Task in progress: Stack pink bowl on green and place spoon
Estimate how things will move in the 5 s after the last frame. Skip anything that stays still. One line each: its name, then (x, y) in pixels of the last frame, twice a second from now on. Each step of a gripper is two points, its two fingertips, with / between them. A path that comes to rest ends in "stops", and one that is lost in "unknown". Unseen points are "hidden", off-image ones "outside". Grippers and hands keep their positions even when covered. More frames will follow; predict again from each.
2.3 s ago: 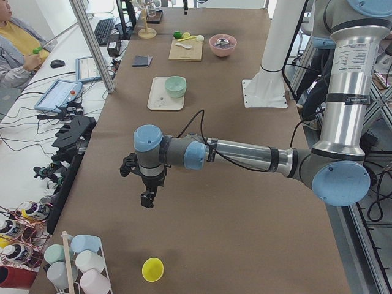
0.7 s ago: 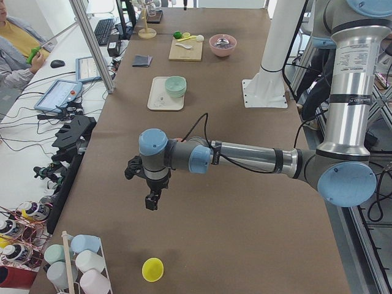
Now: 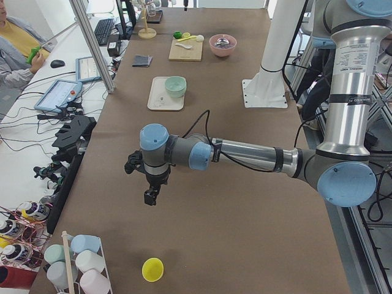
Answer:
small pink bowl: hidden hidden (176, 153) (176, 153) (176, 153) (174, 130) (171, 104) (169, 82) (171, 78) (173, 75) (174, 76)
left gripper: (149, 205)/(153, 203) (157, 189)/(159, 186) (165, 175)/(166, 171) (170, 170)/(171, 166) (175, 165)/(175, 162) (173, 140)/(173, 137) (170, 113)/(170, 111) (168, 90)/(168, 88) (170, 87)/(170, 84) (173, 83)/(173, 81) (171, 88)/(171, 85)
right gripper: (186, 11)/(186, 10) (186, 16)/(187, 15) (186, 22)/(187, 20) (186, 26)/(187, 24) (186, 31)/(186, 29) (185, 35)/(185, 34) (183, 40)/(184, 38) (182, 44)/(183, 42) (182, 45)/(183, 43) (181, 46)/(182, 44) (177, 49)/(179, 47)

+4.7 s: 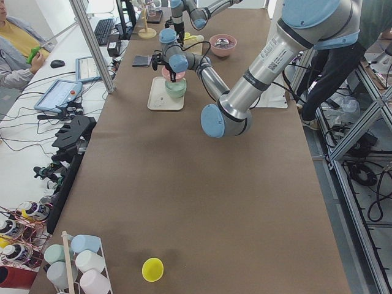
small pink bowl: (173, 73) (174, 77) (175, 81) stops
white spoon: hidden hidden (171, 53) (171, 58) (172, 68) (172, 77) stops
left gripper: (173, 82)/(173, 80) (170, 91)/(170, 88) (166, 99)/(167, 97) (163, 108)/(164, 105) (161, 116)/(163, 113) (159, 125)/(161, 121) (155, 136)/(157, 133) (151, 152)/(153, 149) (145, 181)/(148, 178) (147, 193)/(150, 190) (151, 200)/(154, 198)
right gripper: (181, 47)/(182, 45) (175, 50)/(177, 48) (170, 53)/(172, 51) (168, 56)/(171, 54) (168, 61)/(173, 59) (168, 66)/(175, 63) (170, 49)/(175, 46) (172, 28)/(175, 25) (176, 21)/(177, 19) (177, 19)/(178, 17) (177, 18)/(178, 16)

